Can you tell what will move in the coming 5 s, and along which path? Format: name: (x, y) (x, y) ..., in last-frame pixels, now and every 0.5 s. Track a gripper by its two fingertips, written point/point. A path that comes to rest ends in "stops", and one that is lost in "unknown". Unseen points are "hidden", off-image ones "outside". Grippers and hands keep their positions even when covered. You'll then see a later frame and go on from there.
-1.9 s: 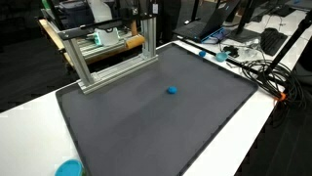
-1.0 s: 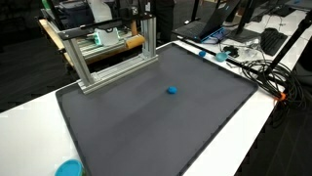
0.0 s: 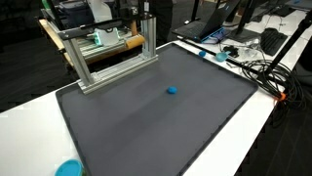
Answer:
gripper: (125, 3)/(141, 1) (123, 5)/(139, 3) (125, 6)/(140, 4) (127, 11)/(141, 8) (126, 13)/(138, 11) stops

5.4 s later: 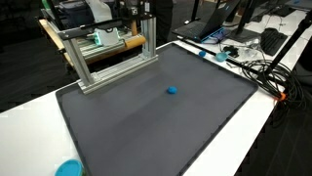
wooden roller with handle: (135, 34) (135, 35) (135, 34) (138, 34) (141, 33) (148, 36) (163, 49) (173, 66) (171, 71) (170, 73) (172, 75)
gripper: (126, 12)/(139, 11) (124, 11)/(137, 9) (128, 12)/(136, 10) (128, 11)/(136, 10) (128, 11)/(136, 10) (138, 6)/(147, 4) (159, 20)/(168, 18) (173, 43)/(182, 41) (169, 48)/(178, 46) (167, 52)/(176, 49) (169, 53)/(178, 50)

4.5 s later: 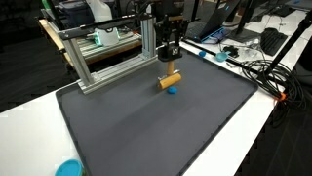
wooden roller with handle: (170, 73) (172, 75) (173, 76) (172, 77) (171, 78) (171, 78) (170, 78) (174, 73) (174, 74) (174, 77) (175, 81)
gripper: (167, 51)/(176, 49) (169, 53)/(177, 50) (170, 55)/(178, 52) (170, 54)/(178, 52) (169, 55)/(178, 53) (168, 57)/(177, 55) (168, 57)/(176, 55) (171, 51)/(180, 49) (172, 51)/(180, 49) (171, 57)/(179, 55) (173, 59)/(181, 57)

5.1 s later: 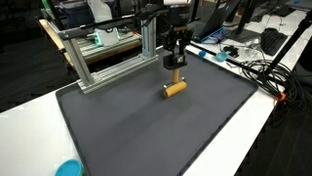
wooden roller with handle: (175, 81) (177, 84) (179, 79) (176, 79) (173, 80) (173, 80) (173, 83) (171, 81) stops
gripper: (173, 60)/(181, 58) (171, 65)/(180, 63) (175, 56)/(184, 54) (174, 56)/(182, 53) (170, 59)/(179, 57) (169, 59)/(177, 57) (169, 61)/(178, 59) (168, 60)/(177, 58) (167, 59)/(176, 58) (166, 61)/(174, 59) (165, 61)/(174, 59)

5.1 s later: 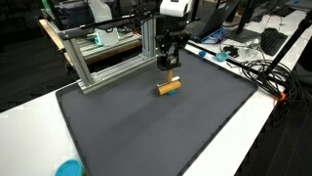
wooden roller with handle: (169, 81) (169, 81) (168, 80) (168, 80) (167, 80) (162, 77) (156, 74) (169, 68) (177, 62) (175, 60) (174, 58)
gripper: (165, 61)/(174, 59) (165, 61)/(174, 59) (165, 61)/(174, 59) (165, 61)/(173, 59) (164, 60)/(172, 58) (163, 60)/(171, 58) (157, 60)/(164, 57) (168, 49)/(176, 45) (178, 41)/(182, 37) (176, 43)/(177, 39) (179, 42)/(178, 38)

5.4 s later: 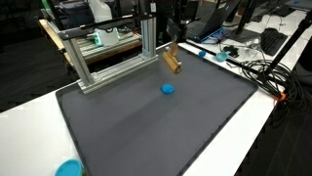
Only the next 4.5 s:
wooden roller with handle: (173, 57) (173, 61) (173, 65) (167, 70) (161, 72) (163, 74) (168, 78) (169, 81) (168, 82) (167, 83)
gripper: (180, 31)/(175, 26) (175, 33)/(169, 27) (186, 31)/(178, 28) (167, 44)/(160, 41) (165, 50)/(159, 45) (169, 53)/(163, 48) (176, 58)/(169, 53) (177, 64)/(170, 58) (173, 65)/(167, 60) (167, 68)/(161, 62)

